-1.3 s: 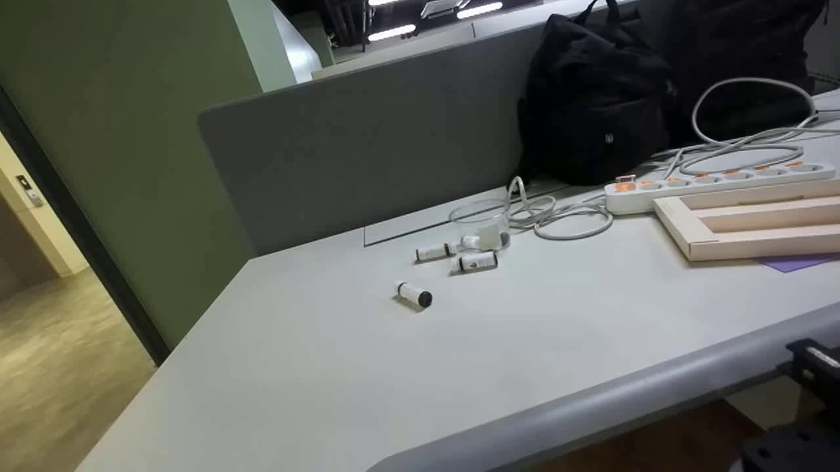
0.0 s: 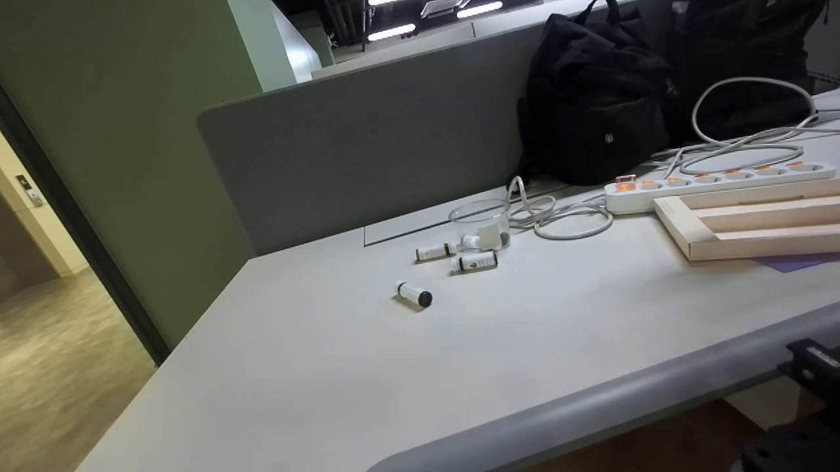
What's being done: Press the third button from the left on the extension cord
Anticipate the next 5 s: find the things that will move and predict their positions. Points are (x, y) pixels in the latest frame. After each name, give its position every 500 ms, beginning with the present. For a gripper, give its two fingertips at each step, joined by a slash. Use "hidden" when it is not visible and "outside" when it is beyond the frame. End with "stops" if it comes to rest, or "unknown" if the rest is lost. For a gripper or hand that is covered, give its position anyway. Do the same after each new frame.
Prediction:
black robot gripper: (723, 45)/(735, 43) (715, 87)/(723, 85) (708, 95)/(715, 94) (693, 131)/(699, 130) (676, 173)/(682, 171) (675, 174)/(682, 172) (679, 174)/(685, 172) (681, 177)/(688, 176) (680, 180)/(686, 178) (677, 180)/(683, 178) (670, 181)/(677, 179)

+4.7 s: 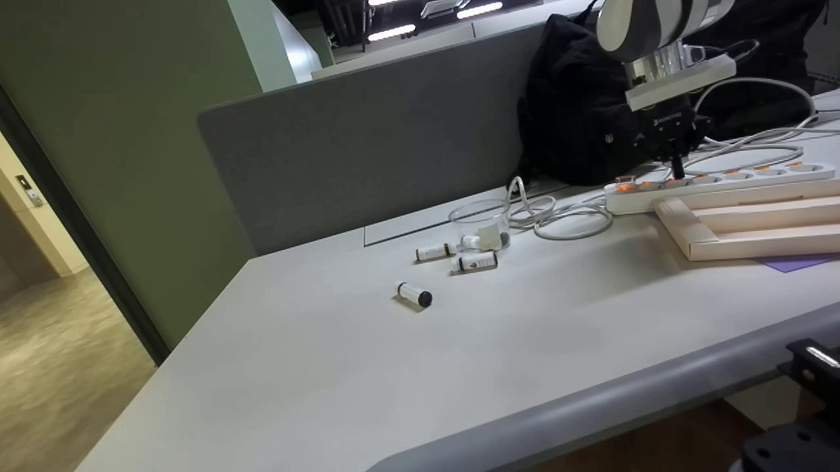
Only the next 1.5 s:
black robot gripper: (676, 180)/(682, 178) (667, 181)/(674, 180) (658, 182)/(664, 181) (645, 111)/(652, 110)

